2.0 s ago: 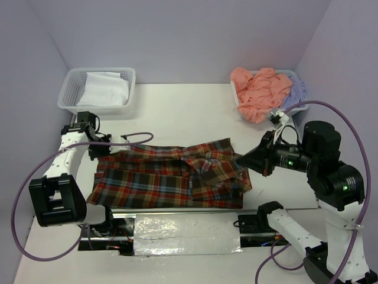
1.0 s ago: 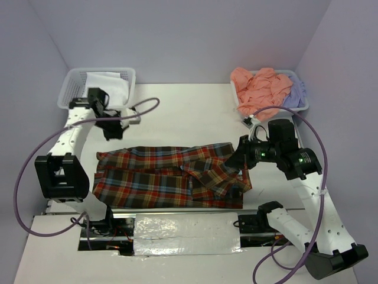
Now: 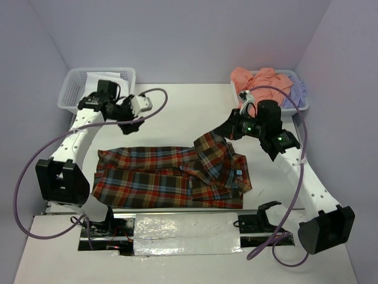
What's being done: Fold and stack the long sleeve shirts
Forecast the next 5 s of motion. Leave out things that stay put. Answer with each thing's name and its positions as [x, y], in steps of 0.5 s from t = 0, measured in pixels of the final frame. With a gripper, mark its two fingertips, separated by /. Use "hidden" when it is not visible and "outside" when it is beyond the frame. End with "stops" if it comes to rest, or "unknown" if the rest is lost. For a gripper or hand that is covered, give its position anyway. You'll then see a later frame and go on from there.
robot's left gripper: [134, 116]/[139, 131] [201, 129]/[200, 147] [210, 144]/[208, 157] [207, 134]/[207, 134] [206, 127]/[206, 127] [206, 115]/[206, 115] [208, 117]/[208, 117] [204, 129]/[204, 129] [205, 155]/[205, 155] [204, 168]/[198, 186] [200, 155]/[192, 175]
robot's right gripper: [215, 130]/[215, 130] [211, 131]/[211, 131] [210, 133]/[210, 133] [218, 129]/[225, 127] [233, 143]/[234, 143] [215, 161]/[215, 161] [200, 160]/[200, 160] [207, 154]/[209, 154] [236, 155]/[242, 156] [240, 158]/[247, 160] [223, 155]/[225, 155]

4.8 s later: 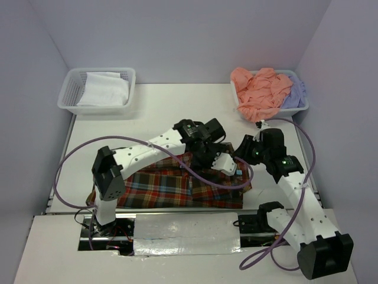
plaid long sleeve shirt: [172, 177] [172, 177] [172, 177] [172, 177] [172, 177] [172, 177] [172, 177] [172, 177] [172, 177] [172, 176] [167, 165]
robot's left gripper: [209, 160]/[201, 179] [176, 128]/[179, 146] [137, 135]/[149, 148] [110, 157]/[122, 166] [100, 134]/[116, 145] [101, 166]/[105, 168] [101, 157]/[108, 161] [91, 146]/[102, 150] [87, 151]/[100, 154] [102, 158]/[105, 159] [99, 167]/[99, 167]
robot's right gripper: [232, 155]/[238, 156] [209, 153]/[211, 153] [205, 170]/[205, 170] [209, 175]/[209, 175] [208, 160]/[211, 160] [219, 151]/[220, 151] [219, 148]/[222, 149] [237, 151]/[246, 155] [242, 174]/[251, 182] [245, 180]/[246, 181] [230, 143]/[230, 143]

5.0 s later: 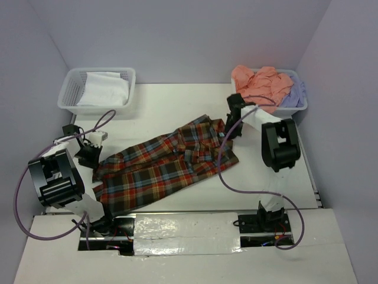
plaid long sleeve shirt: [167, 164] [163, 154] [162, 150] [162, 150] [160, 149] [167, 146] [175, 143] [175, 143] [175, 142] [184, 142] [190, 141]
robot's left gripper: [98, 168]/[98, 168] [100, 178]/[100, 178] [100, 177]/[108, 185] [91, 151]/[100, 158] [103, 167]/[111, 172] [122, 170]/[125, 177] [142, 169]/[144, 182] [120, 155]/[124, 174] [133, 171]/[129, 182] [143, 178]/[133, 192] [161, 180]/[151, 195]
robot's right gripper: [228, 139]/[228, 139] [214, 113]/[215, 113] [204, 95]/[216, 98] [216, 119]/[217, 119] [210, 126]/[211, 127] [205, 111]/[205, 111] [201, 97]/[210, 101] [205, 114]/[217, 116] [195, 164]/[202, 165] [202, 161]/[202, 161] [215, 157]/[224, 157]

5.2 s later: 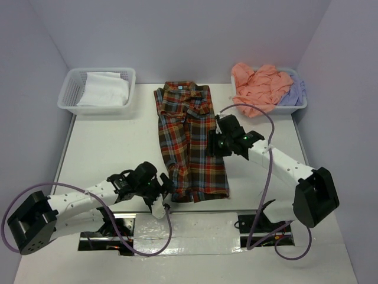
robot's left gripper: [173, 183]/[162, 197] [180, 187]/[173, 195] [174, 194]/[174, 194] [173, 182]/[164, 196] [166, 145]/[172, 154] [163, 146]/[171, 154] [163, 133]/[171, 142] [165, 130]/[170, 143] [170, 173]/[159, 190] [180, 183]/[168, 199] [174, 198]/[174, 198]
robot's right gripper: [206, 154]/[215, 154] [183, 148]/[191, 148] [192, 150]/[192, 150] [188, 146]/[196, 146] [184, 171]/[194, 170] [188, 183]/[189, 183] [192, 192]/[192, 192] [192, 189]/[197, 188] [203, 163]/[208, 164] [187, 135]/[194, 137] [180, 128]/[187, 130]

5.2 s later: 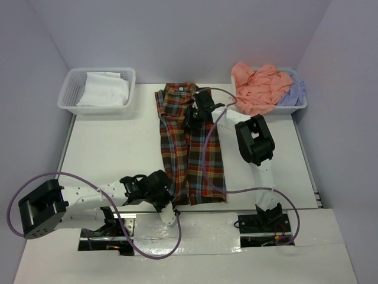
plaid long sleeve shirt: [190, 143] [189, 145] [189, 145] [189, 145] [189, 145] [189, 145] [189, 145] [188, 138] [187, 126] [187, 122] [186, 120]
robot's left gripper: [173, 202]/[173, 202] [173, 202]/[172, 203] [174, 198]/[171, 204] [175, 196]/[170, 204] [177, 192]/[170, 205] [176, 198]/[174, 200] [175, 199]/[175, 200] [177, 192]/[177, 193] [169, 140]/[169, 140] [164, 118]/[164, 118] [161, 110]/[165, 118]
robot's right gripper: [182, 128]/[184, 129] [179, 125]/[182, 127] [189, 121]/[192, 121] [185, 160]/[185, 160] [188, 163]/[188, 163] [198, 159]/[208, 159] [218, 192]/[230, 195] [217, 191]/[217, 191] [213, 135]/[213, 135] [211, 116]/[211, 116] [208, 115]/[211, 116]

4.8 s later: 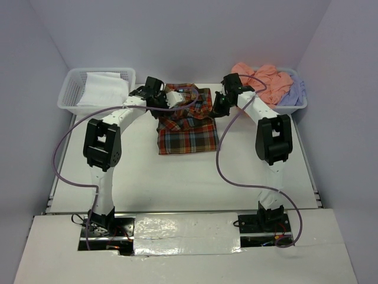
robot's left gripper: [162, 113]/[163, 114] [157, 88]/[166, 101] [173, 116]/[172, 128] [174, 122]/[174, 127] [169, 115]/[169, 115] [157, 103]/[161, 107] [154, 90]/[163, 98] [160, 109]/[165, 112] [162, 115]/[165, 116] [160, 107]/[168, 112] [156, 86]/[168, 97]
robot's right gripper: [210, 117]/[210, 117] [209, 100]/[216, 103] [211, 118]/[212, 119] [203, 137]/[204, 138] [203, 144]/[204, 145] [203, 145]/[204, 145] [202, 137]/[208, 138] [199, 118]/[199, 118] [197, 112]/[197, 112] [204, 106]/[204, 106] [206, 102]/[213, 105]

